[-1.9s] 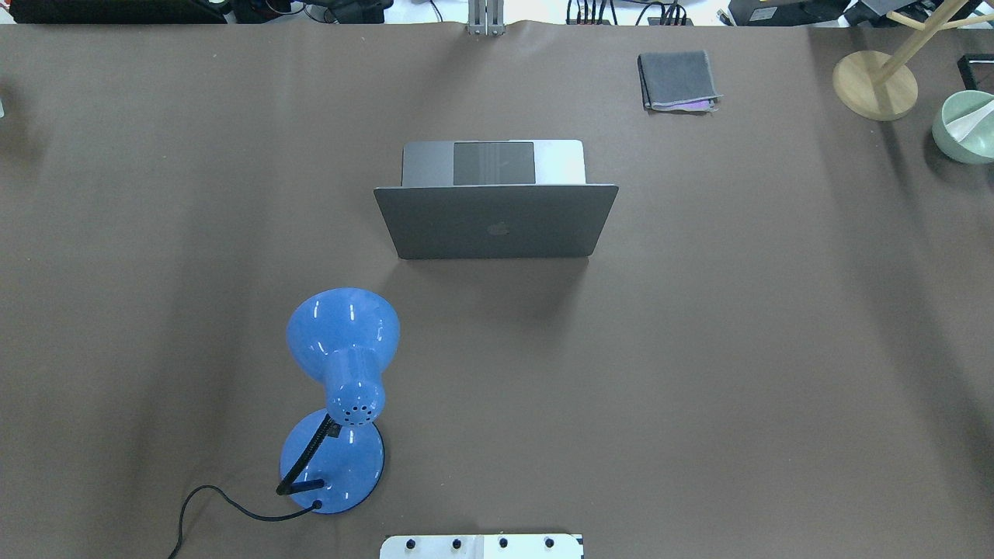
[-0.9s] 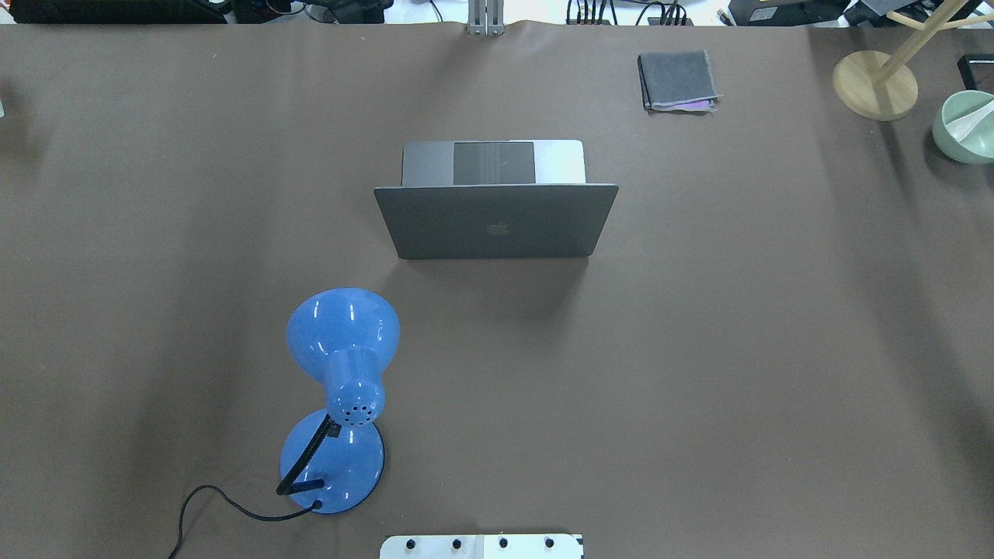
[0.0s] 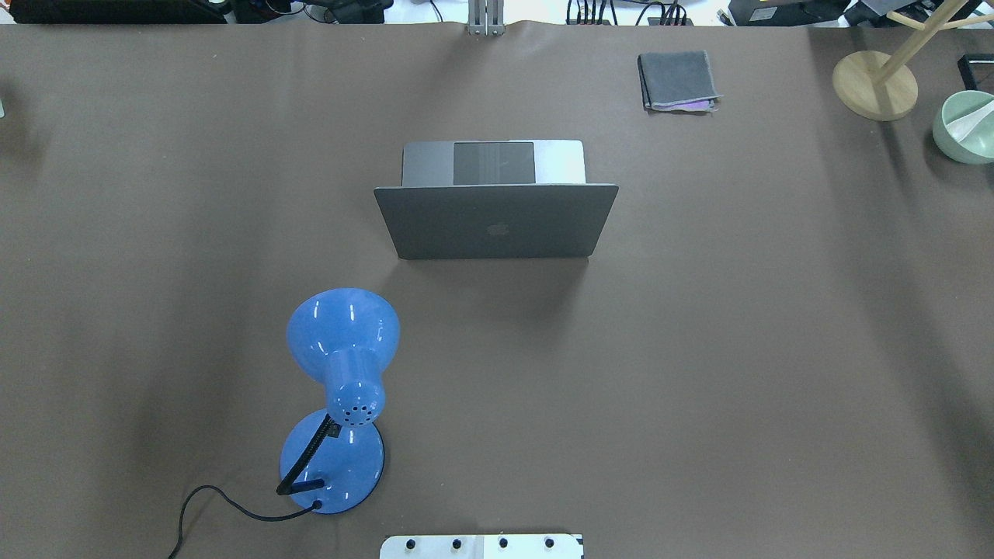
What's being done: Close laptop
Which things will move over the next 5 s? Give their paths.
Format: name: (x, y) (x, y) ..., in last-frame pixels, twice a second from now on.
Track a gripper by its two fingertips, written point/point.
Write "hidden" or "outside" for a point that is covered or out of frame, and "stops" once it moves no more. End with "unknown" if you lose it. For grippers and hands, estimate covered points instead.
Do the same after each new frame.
robot's left gripper: outside outside outside outside/(45, 138) (95, 152)/(136, 160) (182, 196)/(196, 198) (237, 217)/(237, 217) (323, 233)/(323, 233) (382, 249)/(382, 249) (402, 243)/(402, 243) (406, 240)/(406, 240)
robot's right gripper: outside outside (992, 190)/outside (863, 188)/(917, 181) (779, 222)/(829, 224) (729, 244)/(748, 246) (683, 256)/(683, 256) (637, 256)/(637, 256) (615, 234)/(615, 234) (605, 204)/(605, 204) (602, 199)/(602, 199)

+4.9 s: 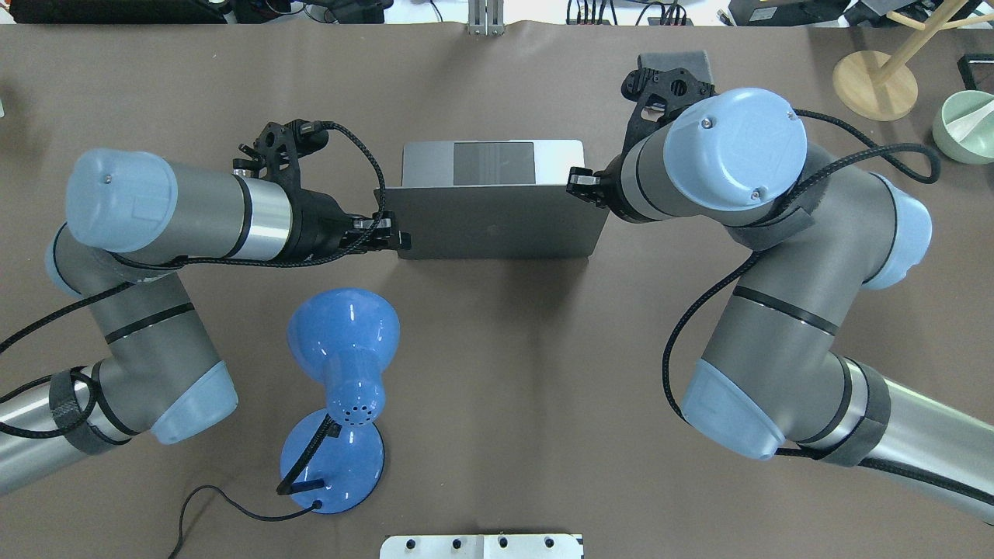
robot's left gripper: (406, 241)/(406, 241) (404, 225)/(404, 225) (399, 188)/(399, 188) (397, 150)/(397, 150) (395, 119)/(395, 119) (396, 107)/(396, 107) (398, 99)/(398, 99) (399, 85)/(399, 85) (413, 122)/(413, 122) (411, 133)/(411, 133) (411, 136)/(411, 136)
robot's right gripper: (602, 199)/(602, 199) (602, 200)/(602, 200) (600, 187)/(600, 187) (597, 168)/(597, 168) (594, 152)/(594, 152) (580, 142)/(580, 142) (571, 135)/(571, 135) (570, 133)/(570, 133) (570, 130)/(570, 130) (570, 130)/(570, 130) (561, 130)/(561, 130)

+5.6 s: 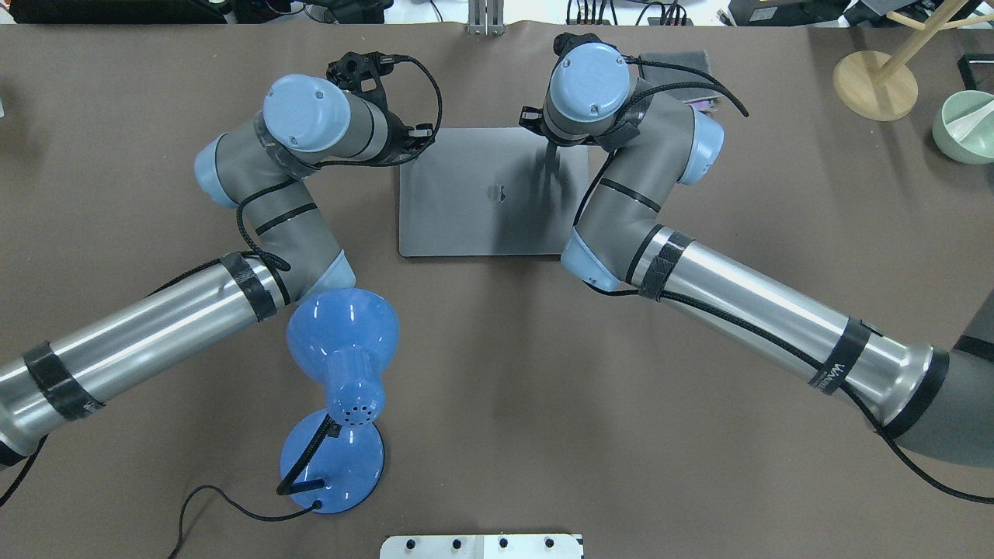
robot's left gripper: (415, 148)/(415, 148) (415, 157)/(415, 157) (415, 159)/(415, 159) (435, 139)/(435, 139) (407, 133)/(407, 133) (293, 133)/(293, 133) (111, 123)/(135, 127) outside outside outside outside
robot's right gripper: (555, 138)/(555, 138) (551, 148)/(551, 148) (549, 150)/(549, 150) (545, 134)/(545, 134) (587, 129)/(587, 129) (692, 144)/(693, 144) (809, 161)/(831, 160) (971, 210)/outside outside outside outside

